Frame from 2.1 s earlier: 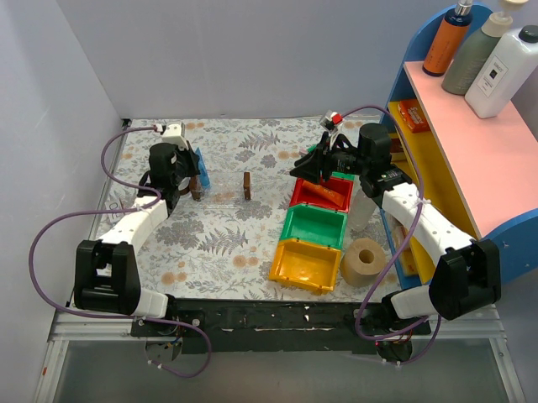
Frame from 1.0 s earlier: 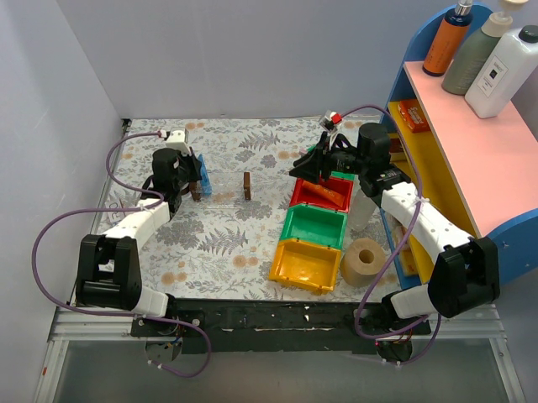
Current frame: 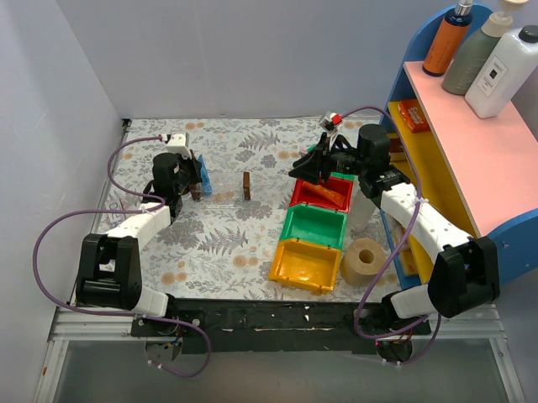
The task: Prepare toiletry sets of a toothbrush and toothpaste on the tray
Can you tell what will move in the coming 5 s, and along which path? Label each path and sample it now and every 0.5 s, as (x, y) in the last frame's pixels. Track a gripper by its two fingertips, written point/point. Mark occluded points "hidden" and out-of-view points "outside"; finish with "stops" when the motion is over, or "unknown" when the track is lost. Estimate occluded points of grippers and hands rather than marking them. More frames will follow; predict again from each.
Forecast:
robot's left gripper: (199, 163)/(200, 163) (192, 163)/(205, 163) (182, 161)/(210, 161) (170, 154)/(200, 152) (164, 153)/(195, 149) (166, 154)/(197, 150) (166, 154)/(197, 150) (168, 154)/(198, 150) (168, 154)/(199, 150) (171, 154)/(202, 151) (172, 154)/(203, 152)
robot's right gripper: (289, 171)/(293, 164) (289, 171)/(293, 164) (289, 171)/(294, 164) (299, 148)/(308, 140) (305, 139)/(312, 135) (311, 151)/(318, 146) (310, 163)/(317, 158) (310, 166)/(316, 161) (312, 168)/(315, 166) (315, 167)/(315, 167) (316, 156)/(317, 155)

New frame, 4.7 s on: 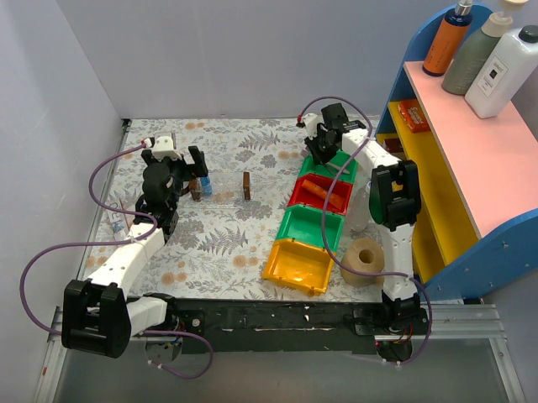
grey toothbrush: (324, 164) (330, 157) (318, 140) (277, 153) (268, 163) (267, 168) (268, 169) (268, 170) (259, 168) (235, 158) (217, 153)
robot's left gripper: (172, 154)/(203, 151) (172, 154)/(203, 152) (173, 151)/(204, 149) (188, 138)/(215, 135) (231, 148)/(251, 142) (244, 150)/(258, 146) (249, 145)/(255, 143) (252, 145)/(254, 145) (248, 145)/(250, 145) (229, 140)/(232, 140) (206, 133)/(208, 133)
robot's right gripper: (316, 163)/(316, 162) (317, 148)/(317, 148) (302, 130)/(303, 129) (262, 143)/(263, 142) (252, 159)/(252, 158) (251, 159)/(251, 158) (250, 161)/(251, 160) (251, 162)/(251, 162) (254, 170)/(262, 158) (286, 160)/(299, 148) (292, 159)/(305, 147)

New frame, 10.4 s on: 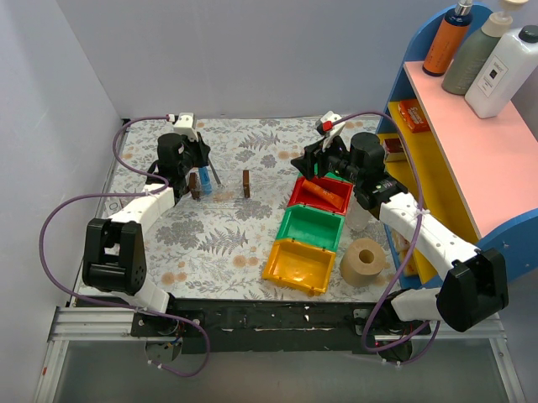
robot's left gripper: (206, 147)/(208, 147) (206, 147)/(209, 147) (203, 147)/(212, 148) (198, 147)/(216, 149) (192, 148)/(219, 149) (188, 141)/(217, 143) (177, 141)/(207, 141) (170, 145)/(201, 144) stops
robot's right gripper: (292, 160)/(304, 149) (292, 160)/(304, 149) (291, 160)/(304, 149) (291, 160)/(304, 149) (291, 160)/(304, 149) (293, 158)/(306, 148) (304, 142)/(316, 135) (314, 146)/(323, 139) (315, 158)/(322, 152) (316, 159)/(322, 153) (315, 165)/(320, 159)

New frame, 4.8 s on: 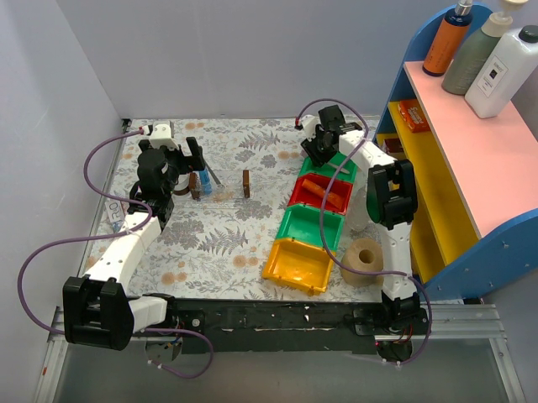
pink toothbrush: (325, 162) (326, 162) (327, 162) (329, 160) (330, 140) (307, 137) (297, 151) (291, 158) (289, 159) stops
robot's left gripper: (169, 148)/(200, 146) (169, 148)/(200, 147) (169, 148)/(200, 147) (169, 149)/(200, 147) (170, 146)/(201, 143) (219, 118)/(250, 120) (250, 128)/(275, 125) (265, 141)/(282, 138) (266, 139)/(280, 136) (271, 138)/(277, 136) (271, 139)/(276, 138)
robot's right gripper: (315, 165)/(321, 159) (316, 163)/(319, 161) (317, 164)/(318, 164) (319, 154)/(319, 153) (321, 133)/(322, 133) (300, 128)/(300, 128) (285, 146)/(285, 146) (279, 149)/(280, 148) (277, 152)/(277, 152) stops

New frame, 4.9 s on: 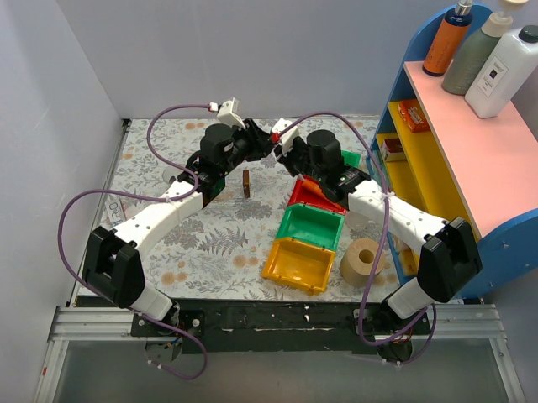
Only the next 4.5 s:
pink toothbrush: (287, 160) (281, 159) (266, 156) (239, 152) (227, 156) (227, 155) (228, 154) (228, 159) stops
robot's left gripper: (271, 139)/(277, 137) (266, 138)/(272, 137) (261, 133)/(268, 133) (228, 132)/(235, 132) (220, 141)/(227, 141) (219, 136)/(226, 136) (221, 136)/(228, 137) (222, 142)/(229, 143) (222, 144)/(229, 145) (223, 147)/(229, 148)
robot's right gripper: (276, 154)/(277, 153) (275, 162)/(282, 153) (304, 155)/(314, 146) (312, 151)/(323, 142) (309, 153)/(320, 144) stops

